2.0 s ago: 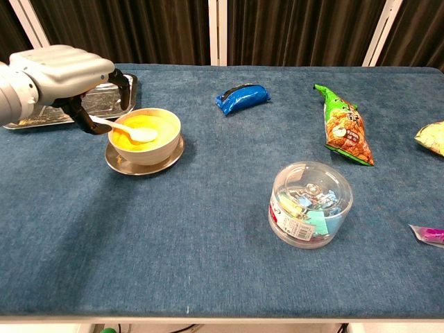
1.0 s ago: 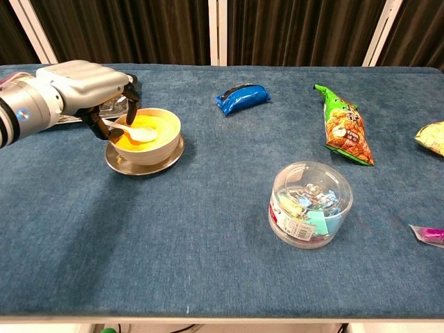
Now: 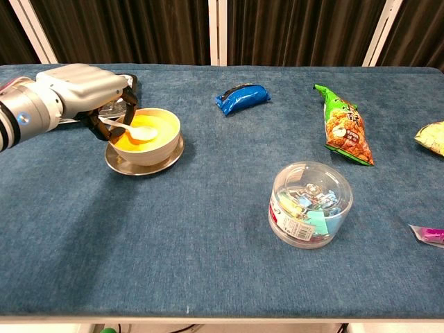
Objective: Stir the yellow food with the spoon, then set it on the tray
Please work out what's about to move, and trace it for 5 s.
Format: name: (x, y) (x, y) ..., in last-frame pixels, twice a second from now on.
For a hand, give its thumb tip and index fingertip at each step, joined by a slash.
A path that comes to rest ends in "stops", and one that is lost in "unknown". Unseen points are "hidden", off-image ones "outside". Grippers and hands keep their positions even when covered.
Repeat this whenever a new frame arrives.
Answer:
white plastic spoon: (127, 128) (117, 113) (118, 105) (123, 105) (125, 110) (126, 108) (106, 108) (105, 103) (113, 102) (117, 104) (123, 113)
white robot hand: (122, 130)/(126, 124) (111, 115)/(116, 107) (111, 105)/(118, 97) (117, 105)/(125, 97) (119, 109)/(128, 102) (119, 108)/(127, 100) (101, 108)/(109, 101) (98, 106)/(105, 96) (108, 102)/(117, 94) (113, 105)/(123, 96) (118, 114)/(128, 105)

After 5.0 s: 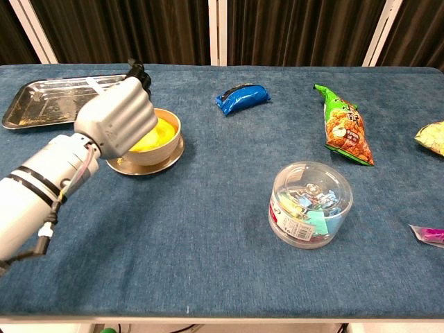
white plastic spoon: (123, 113) (127, 112) (105, 103) (104, 96) (122, 90) (115, 92) (121, 95) (121, 93) (99, 86) (79, 87) (83, 102)
white robot hand: (118, 114)/(128, 105) (120, 112)/(129, 104) (97, 105)/(105, 96) (99, 98)/(108, 89) (119, 94)/(128, 86) (113, 94)/(122, 87) (118, 97)/(127, 89) (116, 94)/(125, 86) (96, 89)/(103, 79) (79, 92)/(82, 81) (79, 101)/(82, 92)

